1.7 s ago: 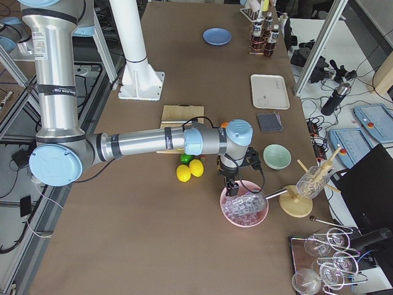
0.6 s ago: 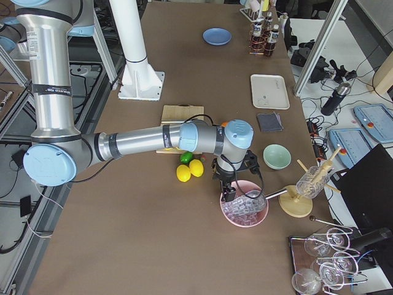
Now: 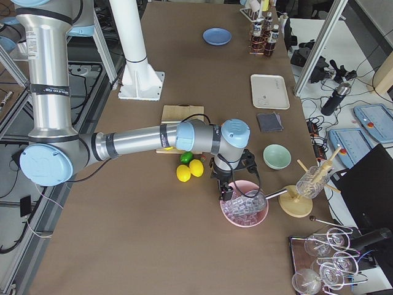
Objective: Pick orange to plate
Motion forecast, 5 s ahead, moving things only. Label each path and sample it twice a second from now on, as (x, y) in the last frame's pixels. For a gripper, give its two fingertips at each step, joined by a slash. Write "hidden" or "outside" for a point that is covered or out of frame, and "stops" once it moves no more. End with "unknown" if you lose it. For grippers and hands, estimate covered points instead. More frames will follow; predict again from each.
blue plate: (217, 36) (217, 36) (217, 36) (217, 36) (217, 36) (217, 36) (217, 36) (217, 36) (219, 38) (222, 41) (225, 45)
robot's left gripper: outside outside outside/(225, 1) (227, 3)/(225, 8) (227, 16)/(224, 20) (224, 26)/(222, 30) (223, 29)/(221, 33) (222, 31)/(220, 34) (220, 33)/(220, 34) (224, 35)/(224, 35) (223, 39)/(223, 39)
robot's right gripper: (213, 179)/(221, 198) (212, 178)/(220, 198) (209, 178)/(216, 198) (204, 180)/(211, 200) (202, 179)/(209, 199) (201, 178)/(208, 199) (201, 179)/(208, 199) (202, 178)/(209, 198) (203, 177)/(210, 197) (219, 157)/(224, 177) (223, 125)/(226, 140)

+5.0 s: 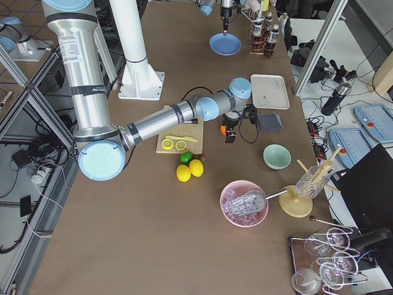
orange: (227, 128) (227, 128) (227, 128) (227, 126) (226, 121) (226, 116) (217, 95) (205, 80) (197, 80) (196, 81) (195, 82)
blue plate: (225, 44) (219, 56) (212, 67) (207, 75) (204, 78) (202, 82) stops
robot's left gripper: (223, 38)/(223, 38) (218, 50)/(218, 50) (210, 61)/(210, 61) (201, 69)/(201, 69) (198, 72)/(198, 72) (198, 73)/(198, 74) (204, 65)/(205, 68) (212, 52)/(213, 56) stops
robot's right gripper: (223, 126)/(227, 142) (220, 118)/(223, 131) (223, 120)/(227, 132) (225, 122)/(229, 134) (226, 123)/(229, 134) (226, 119)/(230, 128) (218, 89)/(219, 98) (202, 73)/(202, 82) (197, 76)/(197, 84) (196, 79)/(196, 87) (197, 81)/(196, 88)

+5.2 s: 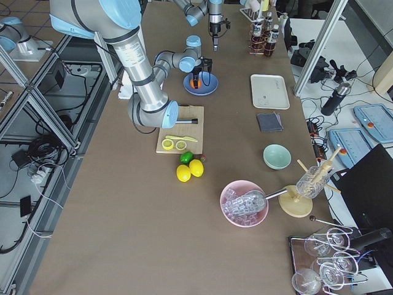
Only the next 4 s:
robot's left gripper: (213, 49)/(214, 53) (215, 44)/(216, 47) (218, 24)/(218, 27) (221, 5)/(220, 9) outside outside stops
robot's right gripper: (197, 80)/(196, 88) (204, 75)/(203, 86) (212, 103)/(215, 116) (211, 154)/(218, 172) (209, 185)/(217, 205) (212, 185)/(220, 206) stops

